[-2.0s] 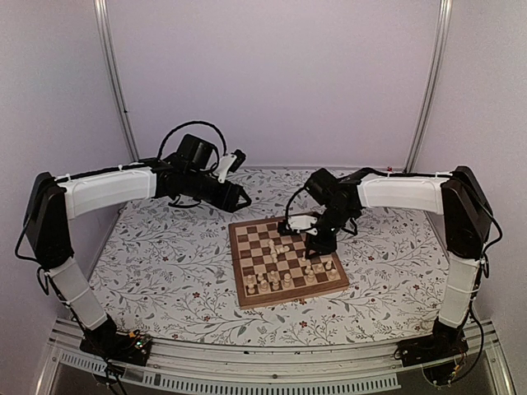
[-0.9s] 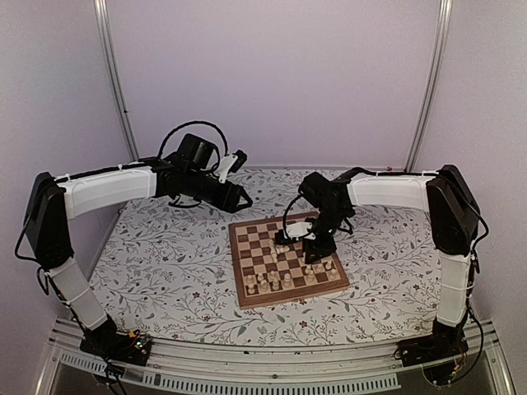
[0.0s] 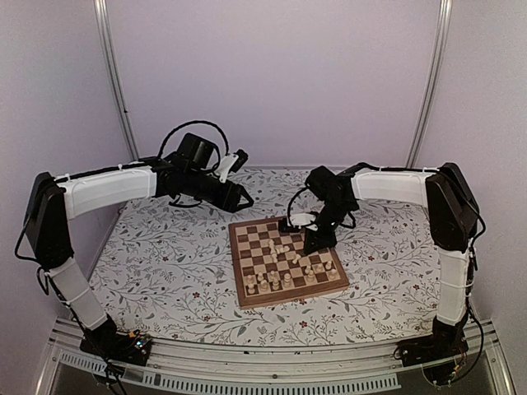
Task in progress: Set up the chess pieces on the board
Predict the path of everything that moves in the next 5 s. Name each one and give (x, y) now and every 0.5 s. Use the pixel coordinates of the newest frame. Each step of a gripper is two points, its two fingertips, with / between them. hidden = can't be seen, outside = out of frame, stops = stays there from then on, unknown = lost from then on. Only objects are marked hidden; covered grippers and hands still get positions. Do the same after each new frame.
white pawn: (296, 258) (295, 259) (295, 259) (296, 262) (302, 232) (297, 217) (299, 217) hidden hidden (302, 220) (297, 262)
robot's left gripper: (240, 199)/(253, 204) (240, 198)/(253, 204) (241, 198)/(253, 204) (241, 199)/(253, 204) (249, 197)/(260, 202) (272, 193)/(283, 195) (287, 214)/(297, 216) (295, 215)/(301, 216) (299, 215)/(301, 215) (300, 216)/(302, 217) (297, 259)/(298, 260)
robot's right gripper: (307, 253)/(306, 249) (305, 257)/(304, 247) (301, 264)/(297, 253) (301, 263)/(299, 258) (304, 235)/(304, 231) (300, 220)/(300, 217) (302, 219)/(302, 216) (302, 220)/(302, 217) (302, 220)/(302, 217) (329, 195)/(330, 184) (336, 193)/(339, 181)

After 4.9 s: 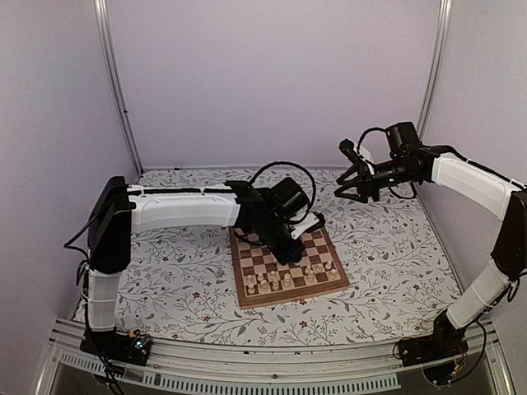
white bishop: hidden hidden hidden (282, 249) (282, 249) (282, 249) (282, 248) (281, 244) (289, 239) (297, 234) (299, 237)
robot's left gripper: (297, 258)/(298, 260) (296, 267)/(297, 269) (296, 266)/(300, 271) (298, 250)/(305, 260) (247, 218)/(256, 224) (228, 228)/(239, 231) (237, 224)/(247, 226) (245, 233)/(254, 235) (256, 247)/(268, 251) (264, 254)/(275, 259) (268, 257)/(270, 258)
robot's right gripper: (336, 194)/(339, 182) (337, 193)/(340, 181) (337, 194)/(340, 182) (336, 194)/(339, 183) (308, 224)/(309, 214) (284, 252)/(283, 241) (284, 252)/(283, 247) (282, 246)/(282, 243) (294, 234)/(295, 232) (300, 236)/(301, 232) (299, 241)/(302, 235)

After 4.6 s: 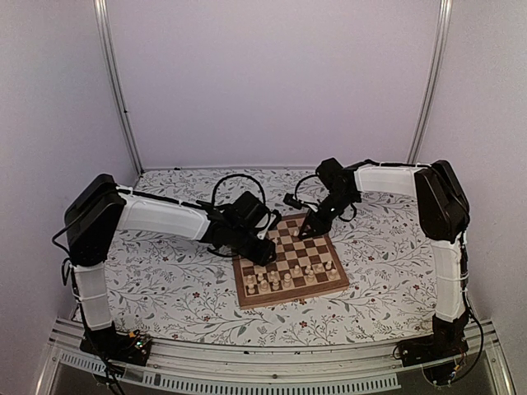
white pawn: hidden hidden hidden hidden hidden hidden hidden hidden (258, 243) (267, 239) (270, 238)
tall white king: (273, 244) (274, 244) (275, 243) (282, 234) (282, 230) (279, 237) (302, 247) (322, 256) (329, 258) stops
robot's left gripper: (265, 254)/(275, 259) (268, 256)/(270, 258) (265, 251)/(266, 252) (270, 243)/(271, 244) (269, 234)/(270, 235) (269, 242)/(270, 243) (259, 239)/(260, 239) (254, 241)/(255, 242) (254, 243)/(255, 244) (264, 242)/(265, 242) (268, 239)/(269, 239)
robot's right gripper: (300, 237)/(302, 234) (298, 241)/(301, 235) (292, 238)/(293, 225) (298, 187)/(305, 167) (292, 232)/(289, 214) (288, 232)/(287, 228) (304, 247)/(303, 244) (313, 233)/(313, 233) (311, 225)/(311, 216) (282, 245)/(279, 232) (274, 244)/(271, 233)

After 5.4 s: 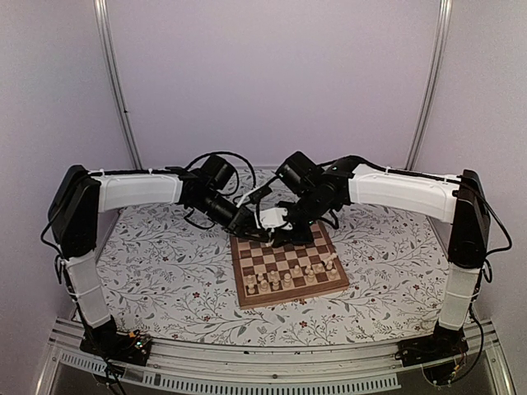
white pawn: (270, 242) (274, 214) (275, 219) hidden hidden hidden (279, 224) (286, 251) (283, 266) (283, 272) (283, 274)
robot's left gripper: (265, 239)/(268, 239) (264, 208)/(269, 212) (273, 212)/(276, 214) (274, 212)/(277, 215) (273, 215)/(276, 217) (273, 218)/(274, 218) (278, 219)/(279, 221) (285, 249)/(287, 251) (284, 266)/(285, 268) (286, 271)/(287, 273) (284, 269)/(288, 276)
robot's right gripper: (276, 243)/(275, 239) (279, 219)/(279, 216) (275, 223)/(275, 219) (275, 223)/(275, 220) (275, 223)/(275, 220) (276, 226)/(276, 219) (330, 222)/(332, 211) (340, 223)/(345, 213) stops

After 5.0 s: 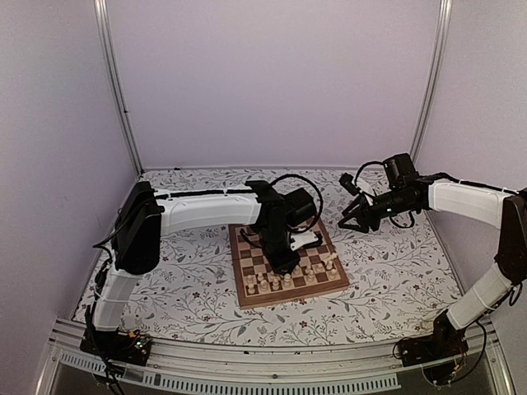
tall white king: (329, 258) (329, 258) (329, 258) (328, 258) (327, 257) (318, 230) (308, 220) (308, 221) (306, 198) (308, 182) (310, 182)
robot's left gripper: (284, 269)/(288, 276) (290, 249)/(296, 258) (287, 244)/(293, 252) (281, 230)/(288, 237) (277, 235)/(284, 242) (278, 217)/(287, 221) (296, 216)/(304, 217) (300, 221)/(302, 221) (294, 205)/(296, 205) (297, 182)/(300, 183) (299, 182)/(301, 182)
robot's right gripper: (340, 224)/(345, 214) (349, 239)/(350, 229) (340, 255)/(338, 245) (336, 261)/(333, 252) (333, 258)/(331, 253) (322, 233)/(322, 229) (311, 223)/(310, 218) (311, 225)/(310, 221) (330, 175)/(330, 171) (320, 179)/(315, 181) (318, 179)/(314, 181)

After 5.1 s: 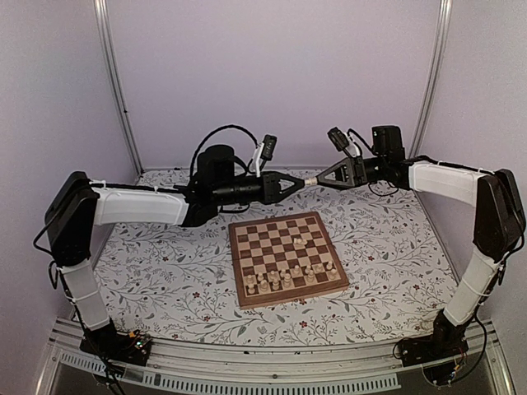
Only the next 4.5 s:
tall white king: (310, 182) (310, 181) (302, 180) (294, 238) (299, 269) (299, 276) stops
robot's left gripper: (299, 182)/(301, 182) (301, 181)/(303, 181) (281, 174)/(288, 176) (223, 159)/(236, 163) (209, 152)/(222, 157) (209, 152)/(221, 156) (209, 152)/(222, 156) (210, 153)/(222, 156) (214, 155)/(226, 158) (221, 163)/(232, 166)
robot's right gripper: (318, 179)/(314, 182) (316, 180)/(314, 181) (312, 169)/(312, 168) (300, 239)/(300, 235) (303, 268)/(301, 263) (304, 280)/(302, 275) (302, 278)/(301, 273) (302, 278)/(299, 268) (300, 252)/(299, 241) (306, 226)/(309, 214)

